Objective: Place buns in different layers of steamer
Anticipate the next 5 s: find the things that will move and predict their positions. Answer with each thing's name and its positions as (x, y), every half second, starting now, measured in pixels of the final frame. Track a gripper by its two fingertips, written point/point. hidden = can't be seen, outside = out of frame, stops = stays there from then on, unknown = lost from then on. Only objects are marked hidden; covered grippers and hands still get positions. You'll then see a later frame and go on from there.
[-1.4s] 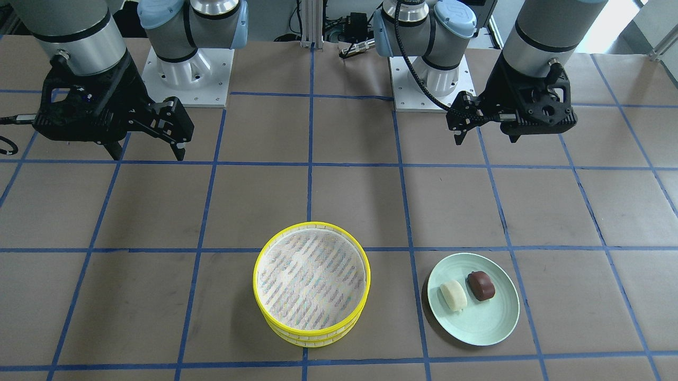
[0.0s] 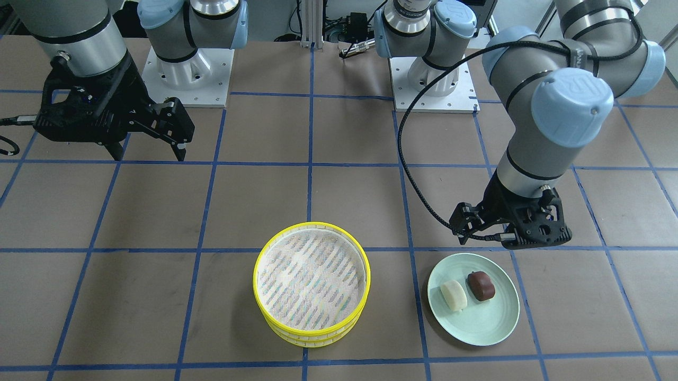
white bun: (453, 295) (455, 297) (456, 298) (457, 299) (457, 299) (457, 300) (457, 300) (461, 300) (469, 296) (486, 268) (497, 245)
robot's left gripper: (507, 234)/(462, 239) (493, 270)/(455, 277) (484, 285)/(451, 293) (476, 289)/(445, 296) (473, 289)/(442, 297) (471, 289)/(441, 297) (470, 289)/(441, 297) (466, 289)/(441, 297) (466, 290)/(460, 291) (478, 268)/(475, 269) (493, 230)/(489, 231)
robot's right gripper: (180, 158)/(122, 158) (180, 158)/(122, 158) (180, 158)/(122, 158) (180, 158)/(122, 158) (180, 158)/(123, 158) (180, 158)/(123, 158) (180, 158)/(123, 158) (181, 161)/(124, 160) (195, 213)/(142, 209) (243, 257)/(195, 249) (271, 272)/(227, 265)

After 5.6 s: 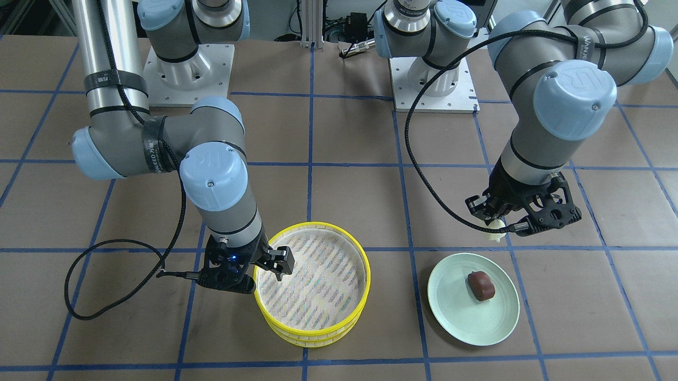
white bun: (496, 230) (495, 229) (494, 229) (463, 234) (421, 241) (373, 257) (335, 274) (323, 277) (311, 281) (304, 272) (303, 266)
yellow-rimmed steamer tray: (311, 279) (311, 278) (311, 278) (260, 259) (189, 233) (141, 218) (130, 216) (130, 216) (131, 216) (135, 219) (150, 227)
robot's left gripper: (491, 220)/(487, 221) (489, 220)/(485, 221) (488, 220)/(484, 221) (484, 221)/(480, 222) (444, 227)/(440, 228) (372, 251)/(368, 251) (333, 273)/(327, 272) (331, 282)/(307, 279) (339, 280)/(297, 275) (336, 274)/(293, 268) (402, 268)/(357, 268)
robot's right gripper: (279, 276)/(238, 270) (274, 275)/(244, 271) (260, 273)/(254, 273) (239, 266)/(234, 266) (146, 230)/(141, 230) (73, 217)/(68, 217) (68, 216)/(63, 216) (69, 217)/(64, 217) (70, 217)/(64, 217) (70, 217)/(65, 216) (87, 219)/(82, 219)

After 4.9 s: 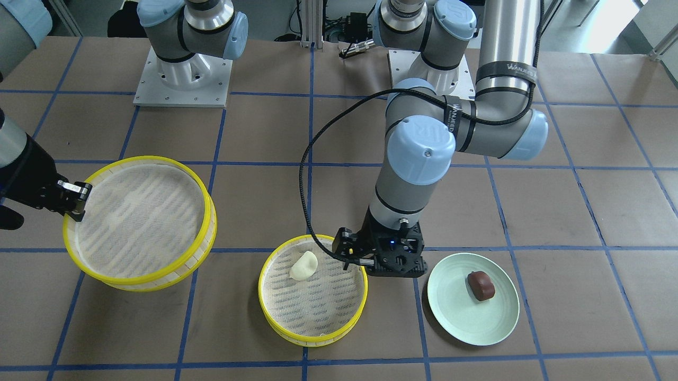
brown bun: (481, 285) (481, 285) (481, 286) (482, 287) (483, 289) (486, 287) (493, 283) (502, 274) (506, 266) (502, 262) (493, 260)
yellow-rimmed steamer tray: (140, 223) (216, 247) (268, 264) (294, 272) (314, 279) stops
robot's left gripper: (389, 269)/(345, 267) (484, 275)/(439, 277) (507, 277)/(468, 284) (496, 276)/(461, 286) (493, 280)/(459, 291) (485, 285)/(464, 292) (484, 286)/(478, 288) (498, 270)/(491, 272) (502, 261)/(497, 262) (499, 258)/(494, 259) (495, 256)/(490, 257)
robot's right gripper: (81, 218)/(76, 218) (154, 234)/(149, 233) (228, 254)/(224, 253) (260, 266)/(256, 264) (264, 265)/(259, 263) (263, 264)/(259, 263) (263, 265)/(258, 263) (263, 264)/(258, 263) (263, 264)/(258, 263) (265, 265)/(255, 262) (257, 264)/(233, 258)

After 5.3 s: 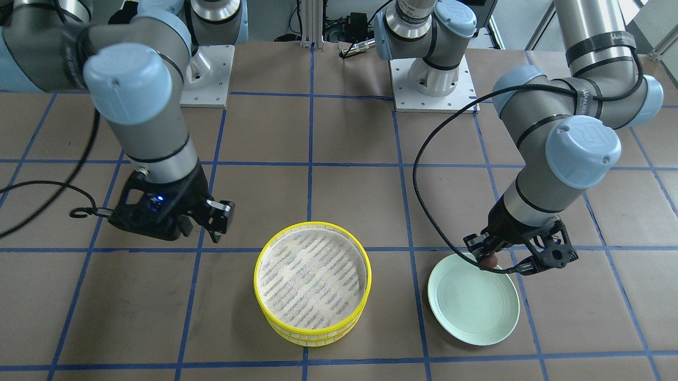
brown bun: (487, 258) (421, 264) (352, 272) (315, 277) (316, 280) (310, 280) (301, 279) stops
robot's left gripper: (481, 256)/(476, 258) (413, 264)/(408, 265) (331, 270)/(325, 269) (311, 277)/(300, 276) (325, 276)/(288, 271) (317, 268)/(276, 263) (357, 249)/(313, 247) (445, 230)/(402, 234) (510, 173)/(464, 181) (515, 152)/(469, 160) (514, 149)/(467, 157)
robot's right gripper: (214, 237)/(187, 231) (162, 157)/(130, 153) (165, 148)/(119, 143) (169, 146)/(113, 141) (169, 146)/(113, 141) (170, 147)/(114, 142) (171, 148)/(115, 143) (171, 153)/(115, 148) stops

